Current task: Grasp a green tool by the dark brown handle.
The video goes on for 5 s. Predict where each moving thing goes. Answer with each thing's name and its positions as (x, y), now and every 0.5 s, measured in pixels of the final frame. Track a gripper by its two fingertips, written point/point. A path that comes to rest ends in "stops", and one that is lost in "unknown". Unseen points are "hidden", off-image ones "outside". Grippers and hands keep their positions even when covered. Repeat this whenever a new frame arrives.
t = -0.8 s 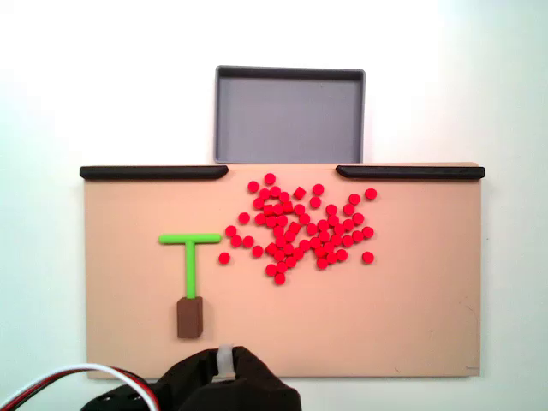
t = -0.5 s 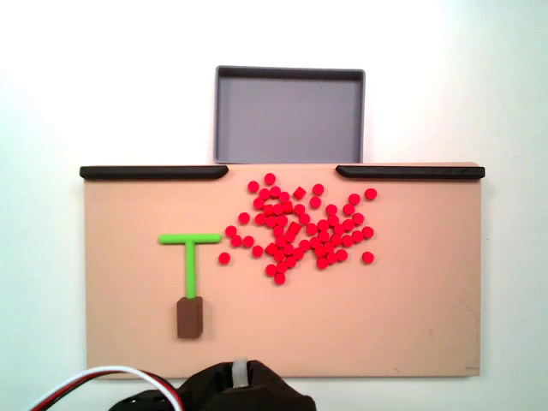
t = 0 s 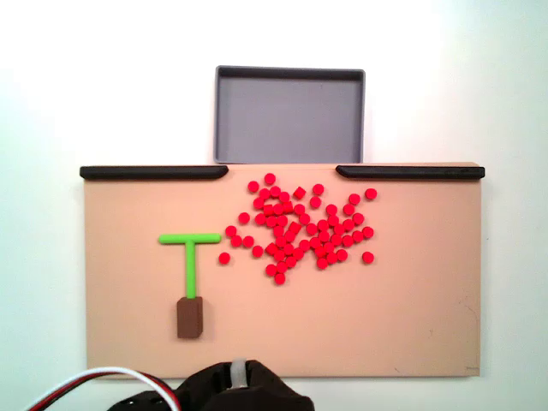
robot gripper: (235, 360)/(242, 360) (235, 357)/(241, 357) (202, 331)/(208, 330) (193, 310)/(199, 310) (191, 318)/(199, 317) (188, 325)/(200, 325) (186, 331)/(201, 330) (181, 330)/(204, 329) (176, 329)/(206, 328) stops

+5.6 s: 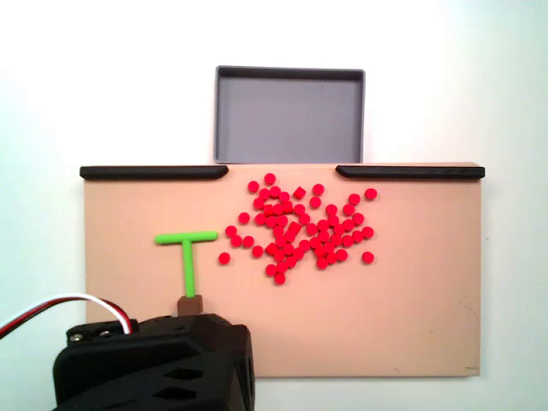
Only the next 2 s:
green T-shaped tool with brown handle: (188, 283) (201, 312) (232, 312) (270, 319) (293, 324)
robot gripper: (176, 325)/(205, 324) (188, 352)/(218, 348) (218, 352)/(250, 349) (255, 357)/(287, 356) (277, 360)/(309, 360)

